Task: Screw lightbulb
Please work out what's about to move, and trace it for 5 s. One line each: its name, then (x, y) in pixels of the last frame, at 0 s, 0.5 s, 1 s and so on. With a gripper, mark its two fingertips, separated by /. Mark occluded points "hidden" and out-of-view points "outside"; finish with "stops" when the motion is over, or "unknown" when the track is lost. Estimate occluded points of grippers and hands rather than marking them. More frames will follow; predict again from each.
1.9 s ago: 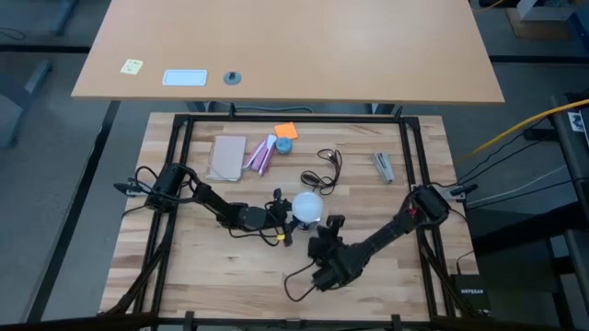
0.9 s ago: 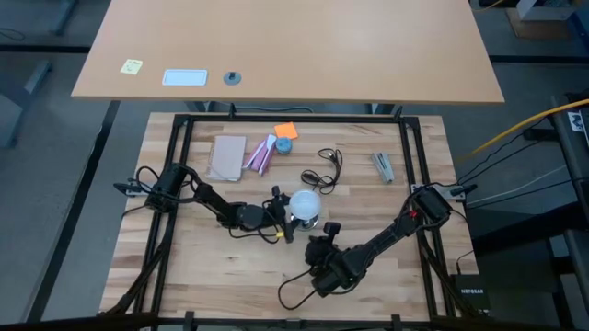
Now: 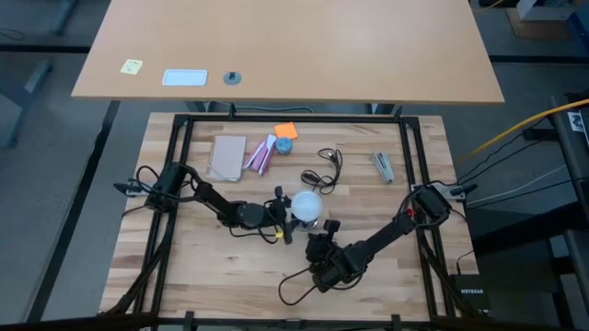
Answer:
black power cord: (323, 174) (323, 174) (315, 173) (302, 173) (301, 173) (300, 173) (295, 174) (284, 182) stops
robot's right gripper: (309, 234)/(309, 234) (310, 232)/(310, 231) (317, 226)/(317, 226) (322, 215)/(322, 215) (312, 236)/(312, 236) (312, 235)/(312, 235) (315, 223)/(315, 223) (315, 211)/(315, 211) (313, 230)/(313, 230) (306, 241)/(306, 241) (319, 226)/(319, 225)

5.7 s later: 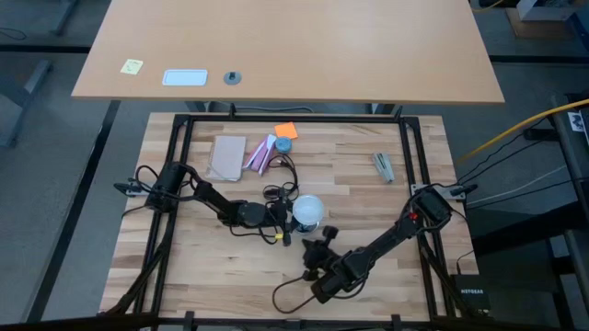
black power cord: (283, 182) (281, 183) (277, 186) (272, 193) stops
robot's right gripper: (304, 239)/(304, 239) (301, 235)/(301, 235) (314, 225)/(315, 225) (317, 225)/(317, 224) (306, 237)/(306, 237) (305, 239)/(305, 239) (316, 231)/(316, 231) (323, 221)/(323, 221) (310, 243)/(310, 243) (308, 238)/(308, 238) (312, 233)/(312, 233)

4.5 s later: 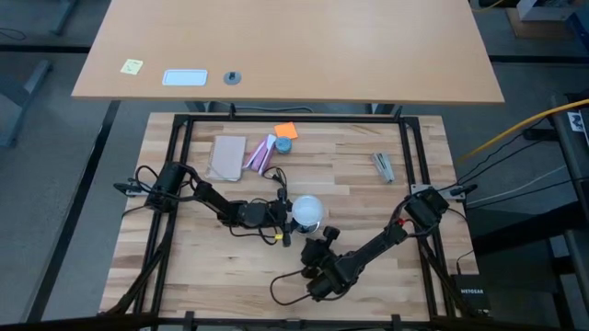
robot's right gripper: (308, 238)/(308, 238) (312, 233)/(312, 233) (317, 227)/(317, 226) (333, 219)/(333, 218) (363, 220)/(363, 220) (384, 184)/(384, 184) (354, 210)/(354, 210) (314, 241)/(314, 241) (305, 241)/(305, 241) (309, 235)/(310, 234) (313, 235)/(313, 234)

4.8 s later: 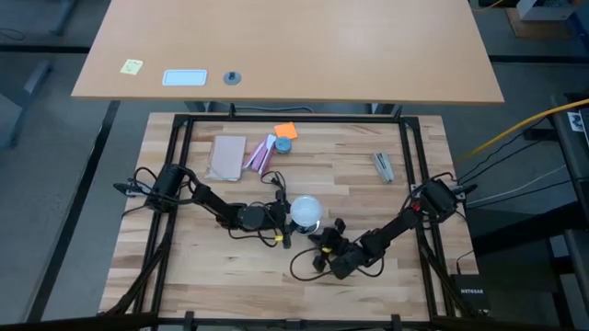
robot's left gripper: (308, 215)/(309, 225) (308, 216)/(309, 226) (308, 217)/(309, 226) (305, 208)/(309, 225) (297, 208)/(301, 225) (275, 220)/(279, 237) (271, 234)/(274, 252) stops
robot's right gripper: (311, 233)/(311, 233) (318, 233)/(319, 233) (323, 230)/(323, 230) (323, 231)/(323, 231) (324, 230)/(324, 230) (332, 227)/(332, 227) (332, 229)/(332, 228) (332, 229)/(332, 228) (332, 229)/(332, 228) (331, 227)/(331, 225) (330, 232)/(333, 213)

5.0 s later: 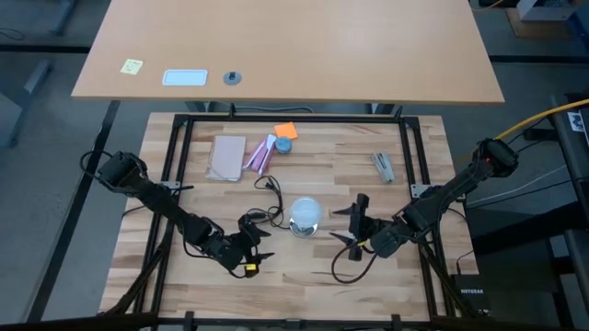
robot's left gripper: (271, 234)/(274, 252) (271, 235)/(273, 253) (272, 233)/(274, 251) (278, 220)/(283, 237) (293, 214)/(298, 229) (270, 229)/(273, 240) (244, 218)/(249, 224) (261, 206)/(266, 209) (276, 209)/(283, 216) (279, 208)/(286, 215) (290, 211)/(296, 221)
robot's right gripper: (330, 232)/(333, 213) (330, 231)/(334, 210) (330, 235)/(334, 214) (329, 237)/(332, 218) (324, 241)/(327, 222) stops

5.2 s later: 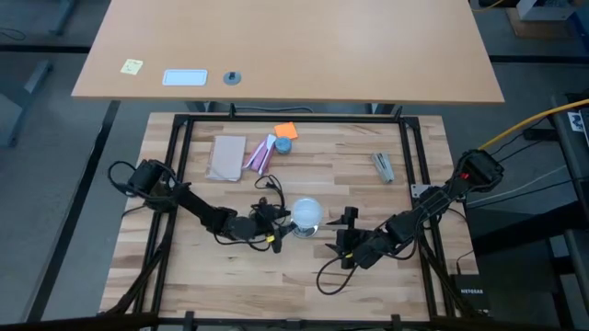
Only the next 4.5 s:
robot's left gripper: (293, 212)/(297, 223) (299, 211)/(303, 223) (312, 211)/(315, 224) (313, 211)/(316, 224) (314, 213)/(315, 221) stops
robot's right gripper: (325, 243)/(327, 224) (327, 241)/(329, 222) (319, 237)/(321, 219) (316, 234)/(318, 216) (317, 229)/(320, 212) (314, 239)/(315, 222) (315, 234)/(316, 221) (349, 218)/(351, 206) (331, 226)/(334, 216) (311, 226)/(315, 216)

